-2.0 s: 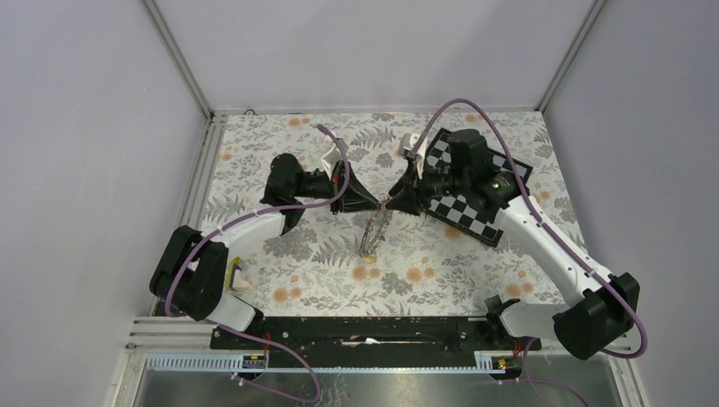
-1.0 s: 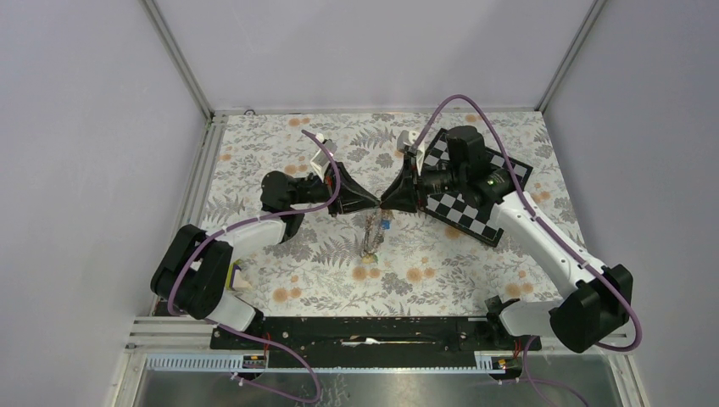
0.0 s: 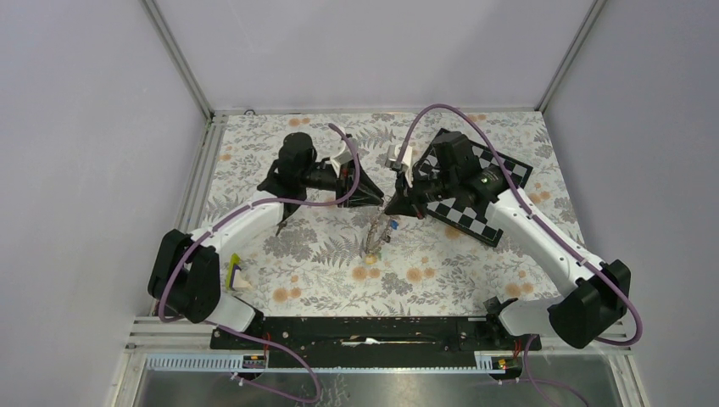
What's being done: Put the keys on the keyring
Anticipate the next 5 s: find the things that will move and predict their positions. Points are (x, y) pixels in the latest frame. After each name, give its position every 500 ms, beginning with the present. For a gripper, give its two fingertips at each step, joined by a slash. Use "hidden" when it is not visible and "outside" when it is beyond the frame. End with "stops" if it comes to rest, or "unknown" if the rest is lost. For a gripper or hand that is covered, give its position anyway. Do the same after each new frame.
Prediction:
large metal keyring with tagged keys: (377, 234) (381, 238) (393, 244) stops
robot's left gripper: (385, 196)/(384, 202) (383, 207)/(381, 214) (381, 213)/(379, 220) (370, 224)/(368, 237) (355, 221)/(358, 239) (341, 218)/(347, 237) (340, 217)/(347, 237) (340, 217)/(347, 237) (340, 217)/(347, 237) (339, 217)/(347, 237) (334, 213)/(343, 233)
robot's right gripper: (385, 211)/(385, 211) (387, 215)/(387, 215) (387, 215)/(387, 215) (408, 242)/(410, 237) (409, 269)/(412, 257) (408, 272)/(411, 263) (406, 270)/(409, 262) (409, 266)/(409, 265) (408, 264)/(408, 264) (409, 263)/(410, 261) (403, 269)/(405, 259)

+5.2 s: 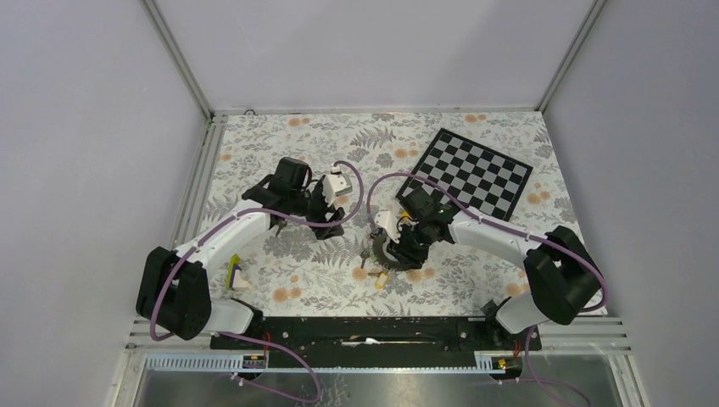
robot's right gripper: (403, 269)/(405, 260) (404, 273)/(406, 264) (406, 273)/(407, 266) (407, 273)/(410, 264) (409, 274)/(410, 268) (407, 275)/(410, 266) (406, 269)/(410, 262) (406, 265)/(410, 260) (409, 261)/(411, 252) (419, 269)/(419, 258) (413, 260)/(412, 249)

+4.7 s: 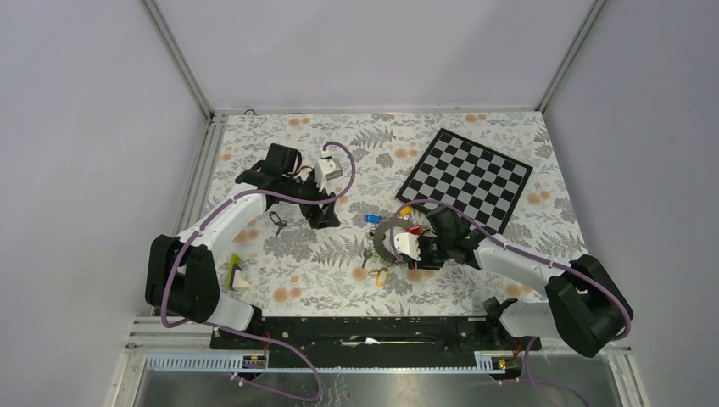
large metal keyring with tagged keys: (393, 241) (393, 241) (393, 241) (394, 241) (394, 241) (396, 241) (397, 238) (382, 243) (369, 247) (370, 245) (378, 246)
robot's left gripper: (331, 204)/(340, 224) (329, 204)/(338, 223) (328, 204)/(337, 222) (327, 203)/(336, 222) (326, 203)/(335, 222) (326, 205)/(335, 224) (328, 199)/(337, 217) (360, 201)/(362, 220) (370, 202)/(369, 221) (377, 216)/(375, 226) (375, 220)/(375, 221)
robot's right gripper: (416, 265)/(415, 253) (411, 262)/(410, 250) (409, 268)/(407, 257) (410, 269)/(409, 259) (410, 266)/(409, 261) (409, 263)/(409, 261) (407, 255)/(407, 255) (383, 230)/(383, 230) (375, 225)/(375, 225) stops

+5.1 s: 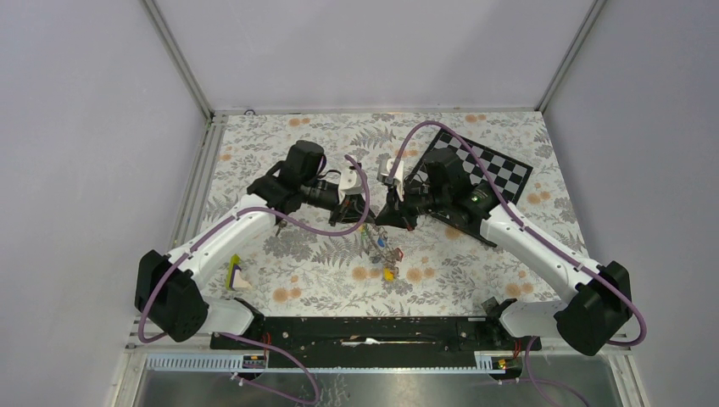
large metal keyring with tagged keys: (380, 246) (381, 243) (390, 243) (377, 242) (383, 240) (390, 238) (397, 241) (396, 247) (393, 247) stops
robot's left gripper: (375, 220)/(375, 221) (374, 218)/(374, 218) (380, 214)/(380, 214) (380, 211)/(380, 211) (380, 212)/(380, 212) (380, 207)/(379, 216) (374, 196)/(375, 215) (382, 217)/(380, 231) (392, 227)/(391, 235) (394, 216)/(393, 225) (396, 214)/(395, 224)
robot's right gripper: (375, 221)/(375, 221) (380, 217)/(381, 211) (385, 214)/(386, 207) (383, 218)/(383, 211) (379, 216)/(379, 213) (386, 216)/(386, 216) (400, 228)/(400, 228) (403, 224)/(403, 224) (402, 226)/(402, 226) stops

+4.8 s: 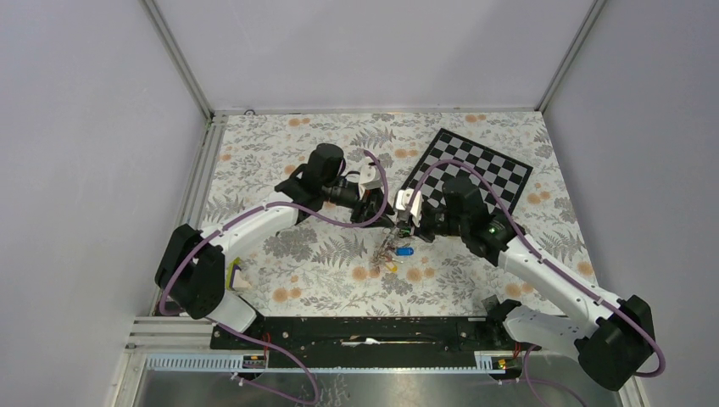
large metal keyring with tagged keys: (389, 247) (389, 247) (389, 247) (389, 245) (387, 246) (386, 247) (384, 245) (383, 244) (385, 244) (399, 236) (402, 241)
robot's left gripper: (395, 214)/(394, 225) (397, 217)/(397, 225) (397, 221)/(397, 225) (397, 223)/(397, 223) (391, 224)/(391, 224) (389, 222)/(389, 222) (389, 220)/(389, 220) (389, 220)/(389, 220) (389, 219)/(389, 220) (390, 197)/(390, 212) (381, 201)/(384, 216)

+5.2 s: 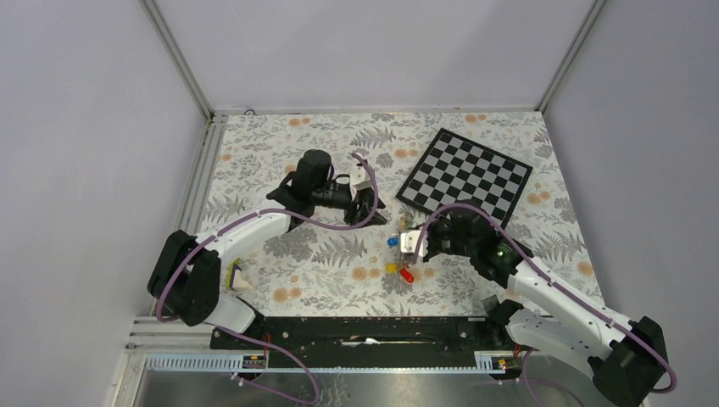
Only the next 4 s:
large metal keyring with tagged keys: (403, 244) (397, 246) (394, 248) (393, 246) (392, 240) stops
robot's left gripper: (386, 208)/(387, 221) (394, 222)/(394, 227) (397, 224)/(395, 231) (400, 229)/(400, 229) (396, 216)/(396, 216) stops
robot's right gripper: (407, 230)/(407, 230) (401, 226)/(401, 226) (400, 227)/(400, 227) (401, 226)/(401, 226) (403, 211)/(406, 201) (400, 216)/(402, 206) (398, 218)/(399, 210) stops

